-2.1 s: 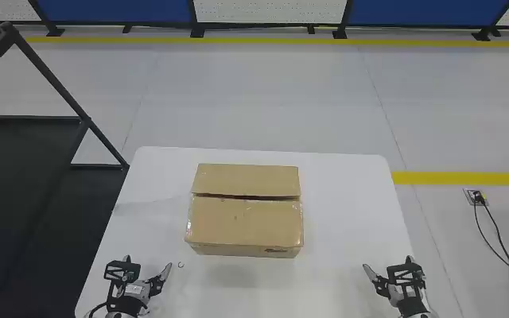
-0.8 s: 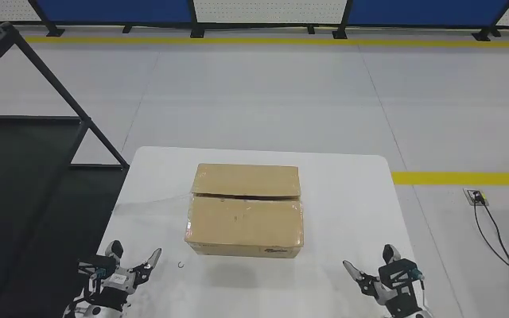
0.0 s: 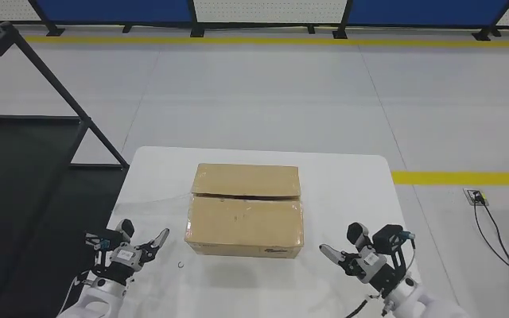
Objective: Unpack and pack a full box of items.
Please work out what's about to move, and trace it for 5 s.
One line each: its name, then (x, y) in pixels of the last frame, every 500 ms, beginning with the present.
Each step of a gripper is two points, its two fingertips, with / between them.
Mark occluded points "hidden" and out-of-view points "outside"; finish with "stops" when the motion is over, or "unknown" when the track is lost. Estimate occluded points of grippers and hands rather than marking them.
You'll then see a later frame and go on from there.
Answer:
robot's left gripper: (125, 222)/(170, 232) (127, 220)/(172, 230) (123, 220)/(169, 229) (127, 224)/(172, 232) (131, 225)/(176, 235) (134, 223)/(178, 234) (145, 224)/(184, 244) (159, 236)/(194, 268) stops
robot's right gripper: (319, 249)/(353, 225) (312, 249)/(345, 225) (307, 220)/(324, 208) (300, 213)/(308, 205) (301, 223)/(300, 209) (316, 282)/(304, 239) (311, 298)/(302, 252) (300, 297)/(296, 257) (298, 284)/(295, 253) (296, 218)/(289, 219) (293, 199)/(283, 213)

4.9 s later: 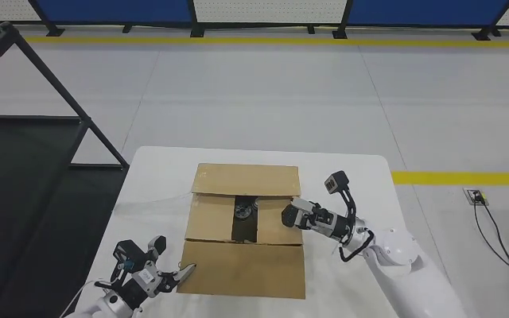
robot's left gripper: (160, 237)/(196, 268) (160, 237)/(196, 268) (160, 237)/(196, 268) (160, 237)/(196, 268) (159, 237)/(196, 268) (156, 237)/(193, 267) (159, 237)/(195, 266) (164, 239)/(199, 267) (163, 237)/(199, 265) (128, 224)/(165, 236) (147, 222)/(186, 233)
robot's right gripper: (293, 199)/(284, 213) (285, 185)/(280, 206) (289, 158)/(278, 182) (288, 160)/(277, 184) (282, 137)/(270, 162) (284, 115)/(280, 144) (278, 119)/(282, 149) (273, 124)/(283, 153) (275, 116)/(281, 146) (253, 140)/(255, 167) (243, 155)/(251, 180)

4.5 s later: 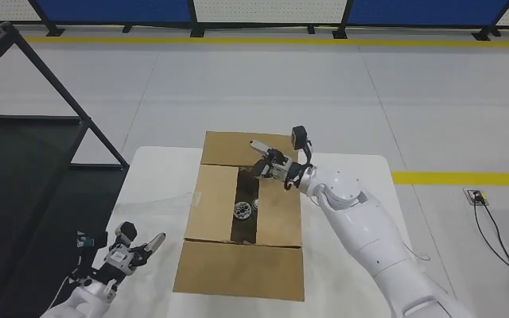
robot's left gripper: (128, 224)/(165, 236) (147, 222)/(186, 233) (154, 226)/(193, 239) (149, 228)/(188, 239) (134, 226)/(171, 234) (113, 229)/(148, 235) (98, 234)/(126, 242) (97, 226)/(128, 235) (111, 216)/(144, 222) (114, 220)/(147, 226) (116, 222)/(150, 226)
robot's right gripper: (253, 140)/(255, 167) (243, 155)/(251, 180) (227, 170)/(245, 192) (221, 172)/(236, 195) (219, 163)/(227, 188) (198, 152)/(206, 180) (173, 151)/(185, 175) (160, 162)/(177, 184) (159, 167)/(174, 189) (175, 156)/(182, 174) (203, 157)/(206, 169)

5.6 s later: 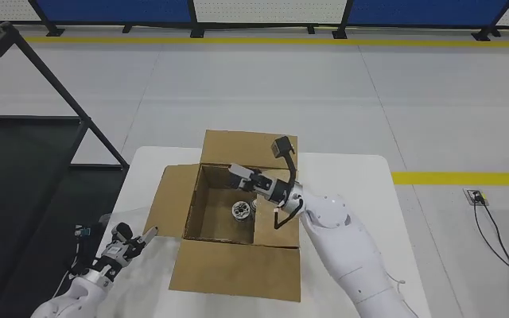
robot's left gripper: (124, 226)/(157, 229) (118, 226)/(151, 227) (114, 227)/(147, 229) (104, 230)/(134, 236) (107, 230)/(137, 236) (107, 231)/(136, 236) (107, 231)/(136, 236) (102, 230)/(134, 238) (78, 215)/(117, 231) (115, 186)/(151, 215) (148, 182)/(183, 215)
robot's right gripper: (231, 166)/(230, 175) (225, 172)/(229, 182) (162, 186)/(186, 198) (159, 183)/(183, 198) (156, 179)/(178, 194) (153, 188)/(178, 202) (151, 191)/(178, 204) (153, 183)/(177, 194) (185, 176)/(194, 180) (263, 198)/(250, 191) (285, 205)/(267, 195)

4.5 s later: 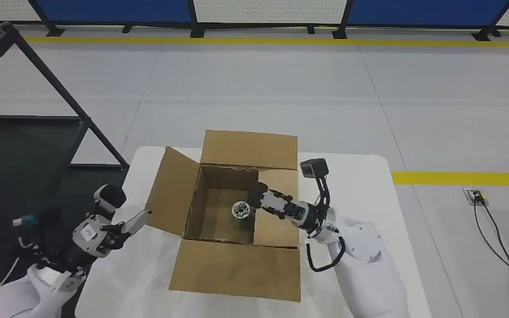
robot's left gripper: (115, 186)/(151, 215) (148, 182)/(183, 215) (175, 182)/(191, 191) (223, 190)/(242, 187) (243, 202)/(264, 196) (246, 202)/(267, 196) (250, 206)/(269, 197) (259, 205)/(277, 198) (264, 199)/(280, 196) (287, 193)/(308, 193) (308, 199)/(334, 199)
robot's right gripper: (263, 198)/(250, 191) (285, 205)/(267, 195) (295, 223)/(269, 202) (344, 270)/(301, 229) (334, 273)/(294, 229) (330, 269)/(295, 229) (323, 274)/(288, 233) (322, 279)/(289, 237) (319, 283)/(286, 238) (325, 299)/(297, 246) (308, 285)/(296, 240)

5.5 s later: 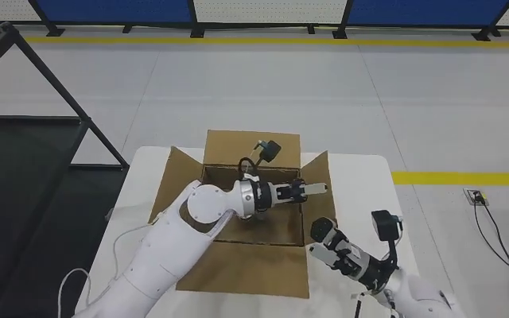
robot's left gripper: (305, 189)/(326, 187) (260, 169)/(269, 169) (232, 175)/(234, 177) (227, 182)/(228, 179) (209, 189)/(205, 183) (197, 195)/(189, 190) (183, 200)/(171, 193) (179, 203)/(166, 195) stops
robot's right gripper: (312, 252)/(315, 222) (327, 238)/(332, 216) (315, 222)/(332, 210) (296, 219)/(315, 206) (298, 208)/(318, 196) (302, 204)/(326, 200) (301, 202)/(324, 201) (303, 200)/(324, 201) (301, 202)/(322, 204) (282, 204)/(308, 192) (243, 218)/(274, 198)

